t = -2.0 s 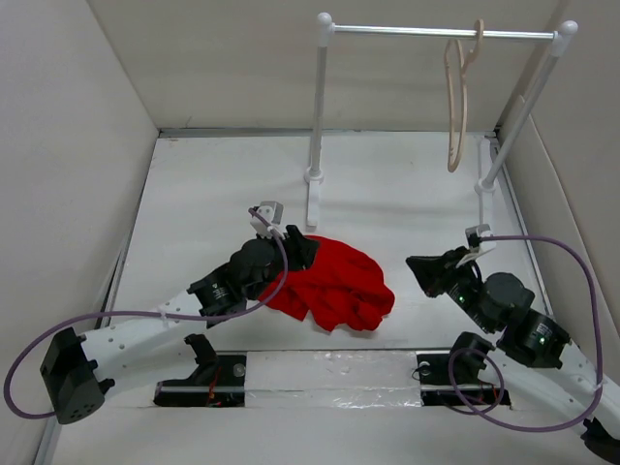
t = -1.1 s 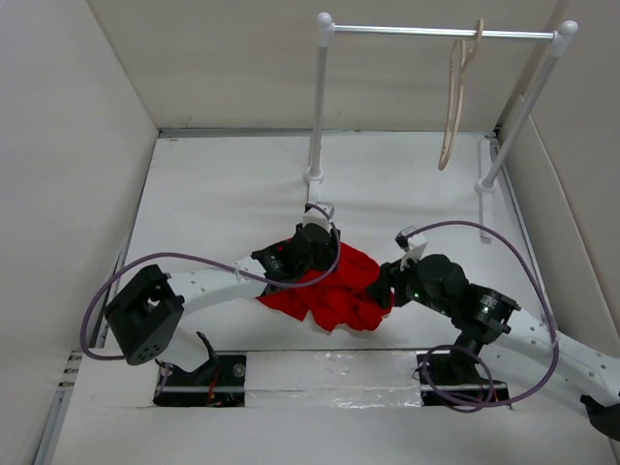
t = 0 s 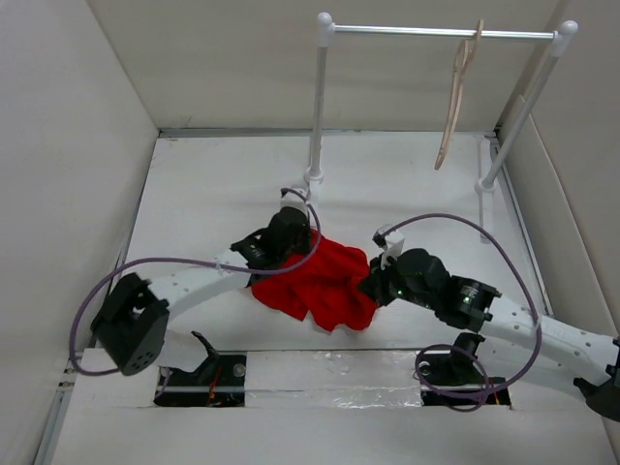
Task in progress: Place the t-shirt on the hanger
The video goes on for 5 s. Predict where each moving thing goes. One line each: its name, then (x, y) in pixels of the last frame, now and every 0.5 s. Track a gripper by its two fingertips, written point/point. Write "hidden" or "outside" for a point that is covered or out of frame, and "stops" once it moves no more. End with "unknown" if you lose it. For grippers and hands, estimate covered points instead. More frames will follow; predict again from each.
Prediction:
red t-shirt: (317, 280) (306, 265) (303, 259) (318, 262) (323, 259) (325, 260) (325, 262) (315, 262) (299, 258) stops
robot's left gripper: (309, 235)/(309, 235) (254, 187)/(254, 187) (289, 147)/(298, 145) (297, 220)/(309, 219) (341, 290)/(342, 291) (336, 322)/(336, 322) (284, 276)/(302, 276) (279, 270)/(279, 270) (251, 256)/(253, 255) (290, 239)/(290, 239) (340, 251)/(340, 251)
robot's right gripper: (357, 283)/(357, 283) (323, 263)/(323, 263) (353, 295)/(353, 295) (363, 295)/(363, 295) (361, 309)/(376, 300) (384, 272)/(402, 274) (371, 273)/(382, 274) (347, 245)/(347, 245) (326, 224)/(342, 222) (372, 231)/(372, 231) (411, 245)/(411, 245)

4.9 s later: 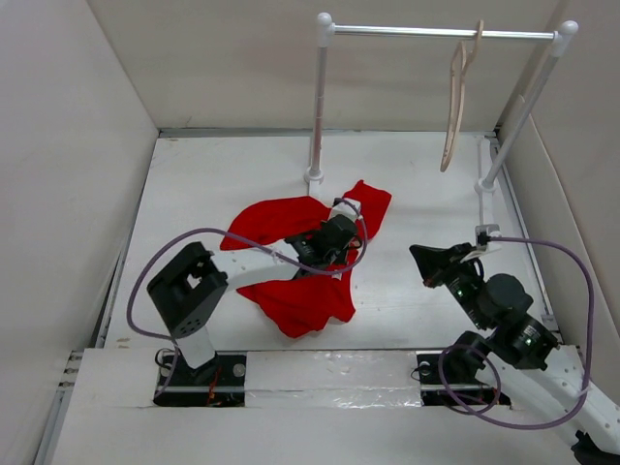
beige clothes hanger: (457, 96) (457, 95) (457, 96) (456, 95) (457, 96) (457, 96) (457, 96) (457, 95) (443, 117) (421, 153) (400, 190)
robot's left gripper: (340, 248)/(340, 248) (336, 251)/(338, 252) (338, 249)/(342, 252) (341, 248)/(341, 248) (343, 244)/(343, 244) (339, 236)/(339, 236) (350, 226)/(350, 226) (349, 234)/(349, 234) (350, 234)/(350, 234) (350, 234)/(350, 234) (346, 230)/(346, 230)
robot's right gripper: (410, 243)/(410, 243) (410, 250)/(410, 250) (404, 254)/(404, 254) (397, 255)/(397, 255) (374, 269)/(382, 267) (378, 247)/(379, 246) (428, 130)/(467, 136) (458, 108)/(488, 114) (463, 115)/(465, 116) (476, 115)/(479, 115) (422, 201)/(424, 200)

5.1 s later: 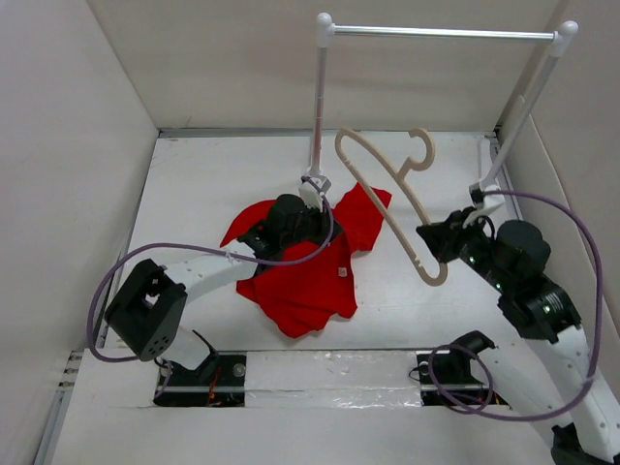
red t-shirt: (303, 255) (302, 258) (302, 259) (302, 258) (302, 255) (302, 255) (302, 255) (302, 255) (301, 255) (299, 255) (291, 240)
beige clothes hanger: (395, 197) (401, 245) (400, 264) (397, 263) (394, 246) (394, 246) (395, 249) (393, 254) (387, 259) (382, 248) (340, 214)
robot's left gripper: (341, 227)/(341, 227) (332, 200)/(332, 200) (334, 199)/(334, 199) (334, 191)/(334, 191) (323, 205)/(325, 205) (318, 232)/(326, 234) (320, 217)/(327, 219) (324, 213)/(324, 213) (325, 199)/(325, 199) (326, 199)/(326, 199) (314, 183)/(314, 183)
robot's right gripper: (420, 223)/(422, 222) (435, 275)/(437, 274) (424, 283)/(425, 282) (416, 277)/(418, 277) (415, 263)/(416, 262) (411, 266)/(412, 266) (413, 266)/(414, 266) (415, 272)/(416, 272) (410, 276)/(411, 276) (408, 265)/(409, 265) (369, 237)/(370, 236)

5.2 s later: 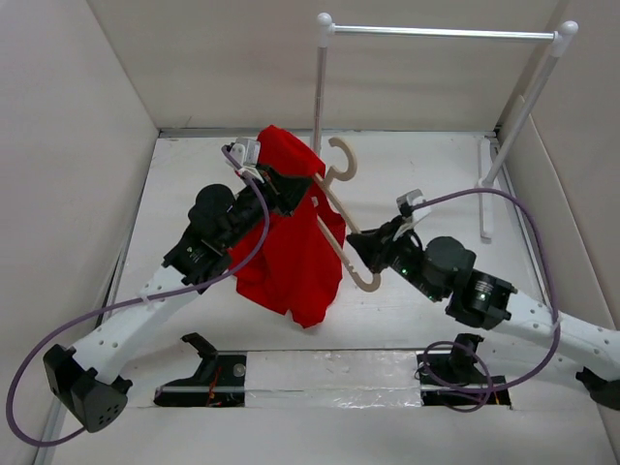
red t-shirt: (289, 234) (279, 221) (279, 211) (284, 210) (286, 211) (285, 215) (284, 216) (285, 217) (282, 220) (278, 222) (277, 222)
beige clothes hanger: (325, 201) (296, 181) (307, 176) (318, 183) (318, 183) (311, 189) (310, 189) (307, 190) (298, 193) (288, 199) (284, 201)
robot's left gripper: (310, 178)/(310, 178) (298, 187)/(298, 187) (267, 174)/(284, 175) (293, 150)/(312, 147) (304, 153)/(319, 151) (304, 154)/(322, 150) (302, 154)/(320, 149) (320, 147)/(323, 146) (301, 163)/(303, 162) (296, 166)/(298, 166) (293, 171)/(295, 170)
robot's right gripper: (348, 232)/(350, 231) (319, 197)/(321, 196) (336, 209)/(338, 208) (348, 215)/(350, 214) (345, 217)/(346, 216) (336, 222)/(338, 221) (339, 221)/(340, 220) (329, 227)/(330, 225) (321, 235)/(340, 220) (328, 250)/(342, 238) (316, 249)/(324, 240)

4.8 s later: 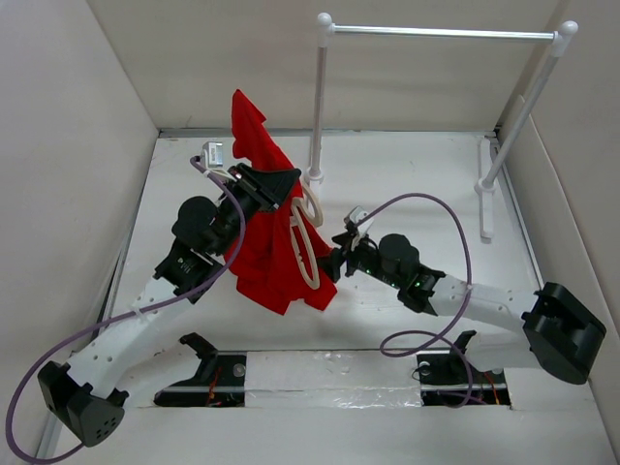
red t-shirt: (277, 222) (275, 219) (275, 216) (282, 230) (281, 247) (282, 257) stops
beige clothes hanger: (285, 201) (285, 197) (290, 189) (294, 209) (295, 234) (296, 249) (296, 253) (295, 255) (296, 253) (307, 249) (314, 252)
robot's left gripper: (294, 169)/(296, 169) (294, 167)/(296, 166) (297, 148)/(299, 147) (299, 175)/(301, 174) (303, 200)/(305, 199) (302, 228)/(304, 227) (304, 228)/(305, 227) (303, 229)/(305, 228) (302, 228)/(303, 227) (272, 195)/(294, 189) (248, 175)/(261, 164)
robot's right gripper: (313, 257)/(331, 238) (315, 261)/(315, 261) (310, 288)/(310, 288) (316, 292)/(316, 292) (299, 306)/(308, 298) (315, 290)/(315, 290) (305, 282)/(311, 278) (306, 281)/(316, 276) (308, 279)/(309, 278) (318, 275)/(319, 274) (329, 280)/(330, 279)

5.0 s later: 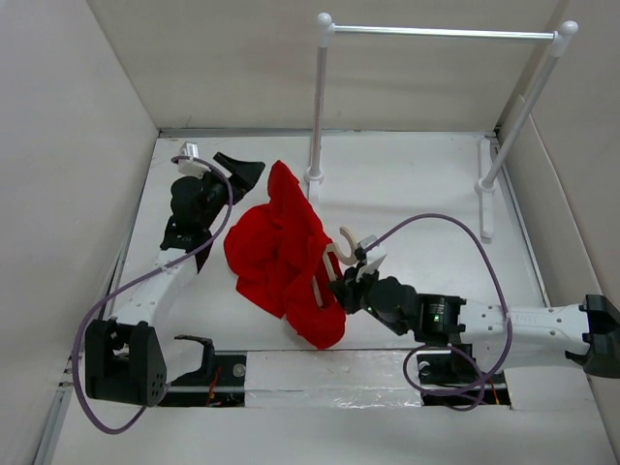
red t-shirt: (286, 260) (286, 260) (285, 261) (286, 259) (287, 259) (291, 260) (302, 264) (309, 260) stops
beige clothes hanger: (314, 252) (313, 254) (312, 255) (313, 253) (315, 252) (318, 251) (330, 244) (343, 232) stops
robot's left gripper: (248, 175)/(261, 164) (266, 193)/(272, 189) (267, 189)/(269, 188) (269, 186)/(271, 185) (268, 182)/(269, 181) (263, 182)/(265, 182) (265, 186)/(266, 186) (256, 196)/(266, 194) (281, 206)/(291, 205) (279, 201)/(286, 199) (284, 180)/(284, 180)
robot's right gripper: (329, 280)/(330, 279) (328, 283)/(329, 282) (327, 284)/(329, 283) (328, 284)/(329, 283) (330, 283)/(331, 283) (340, 283)/(341, 282) (354, 273)/(355, 272) (362, 261)/(364, 260) stops

